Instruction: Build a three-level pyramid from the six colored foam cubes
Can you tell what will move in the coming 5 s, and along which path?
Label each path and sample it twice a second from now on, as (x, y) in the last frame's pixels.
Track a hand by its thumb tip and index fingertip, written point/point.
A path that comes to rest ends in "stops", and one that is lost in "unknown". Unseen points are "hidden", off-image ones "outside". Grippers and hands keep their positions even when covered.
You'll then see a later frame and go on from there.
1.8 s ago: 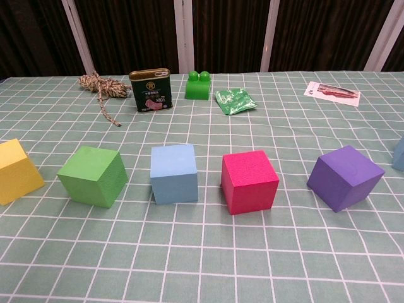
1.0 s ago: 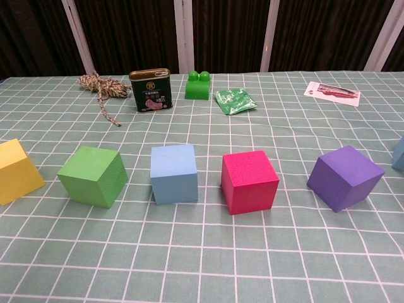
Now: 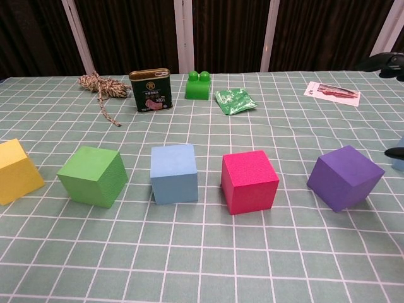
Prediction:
light blue foam cube: (174, 174) (174, 174) (174, 174) (174, 174) (174, 174) (177, 167) (181, 154) (179, 140) (178, 146) stops
left robot hand: outside outside (43, 154)/(70, 78) (118, 172)/(141, 100) (153, 180)/(170, 115) (165, 174)/(180, 119) (171, 160)/(186, 111) (169, 145)/(184, 100) (169, 152)/(184, 106) (162, 156)/(179, 103) (142, 131)/(158, 66)
right robot hand: (385, 153)/(354, 68) (401, 125)/(379, 37) outside outside outside outside outside outside outside outside outside

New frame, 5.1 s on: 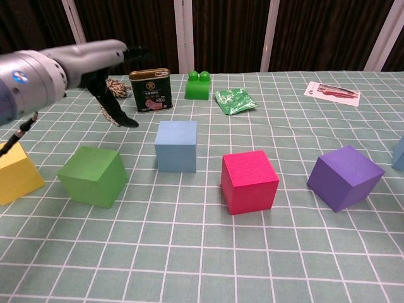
red foam cube: (249, 182) (249, 182) (249, 182) (249, 182) (249, 182) (249, 182) (249, 182) (249, 182) (252, 186) (251, 179) (250, 158)
left robot hand: (138, 125)/(153, 57) (18, 92)/(30, 24) outside outside outside outside outside outside outside outside outside
right robot hand: outside outside (403, 138)/(385, 52) (340, 168)/(307, 86) (288, 185)/(250, 109) (266, 196)/(232, 126) (258, 201)/(228, 137) (256, 203)/(229, 151) (256, 202)/(235, 148) (253, 192)/(236, 137) (249, 168)/(240, 118)

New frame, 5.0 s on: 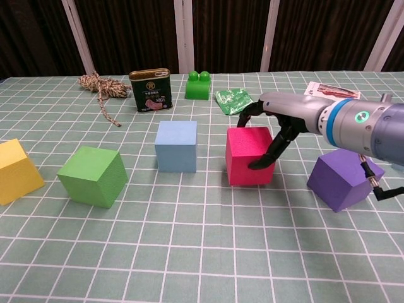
red foam cube: (250, 156) (248, 141) (240, 139) (231, 140) (228, 145) (221, 144) (217, 144) (216, 146) (214, 147) (214, 145) (214, 143)
right robot hand: (249, 166)/(240, 117) (244, 150)/(237, 114) (235, 146)/(232, 112) (226, 148)/(223, 114) (224, 152)/(220, 117) (216, 152)/(213, 118) (213, 152)/(209, 118) (211, 154)/(207, 120) (210, 156)/(206, 121) (210, 154)/(206, 119) (211, 153)/(205, 114)

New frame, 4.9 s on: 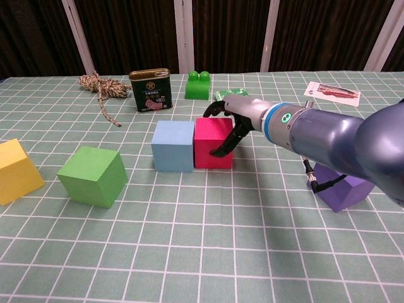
red foam cube: (214, 143) (214, 143) (214, 143) (215, 145) (215, 146) (215, 146) (215, 146) (213, 146) (205, 146) stops
right robot hand: (210, 153)/(204, 116) (212, 155)/(206, 109) (211, 162)/(205, 117) (209, 162)/(202, 121) (212, 163)/(204, 119) (226, 157)/(218, 109) (233, 159)/(224, 108) (229, 166)/(219, 112) (214, 169)/(204, 115) (226, 160)/(214, 104) (274, 155)/(258, 95)

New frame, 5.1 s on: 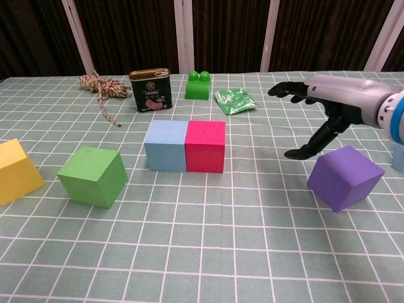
purple foam cube: (345, 178) (345, 178) (345, 178) (345, 178) (347, 180) (342, 176) (322, 161) (288, 150) (268, 140) (261, 142) (260, 144)
right robot hand: (285, 155)/(268, 93) (337, 168)/(304, 106) (368, 181)/(325, 121) (372, 191)/(328, 133) (368, 196)/(329, 138) (355, 190)/(325, 134) (331, 171)/(313, 124) (291, 157)/(284, 123) (268, 147)/(265, 114) (261, 149)/(258, 116) (258, 151)/(256, 118)

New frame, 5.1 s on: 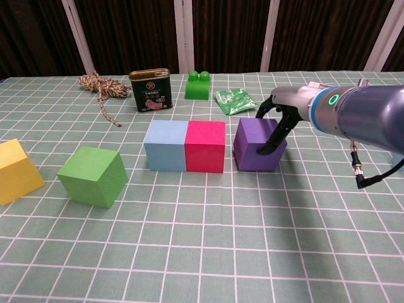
right robot hand: (257, 151)/(256, 118) (253, 151)/(252, 118) (251, 155)/(251, 122) (250, 155)/(250, 122) (247, 155)/(249, 122) (247, 158)/(246, 119) (247, 160)/(244, 116) (259, 155)/(255, 110) (279, 154)/(274, 113) (288, 166)/(280, 135) (284, 170)/(276, 140)

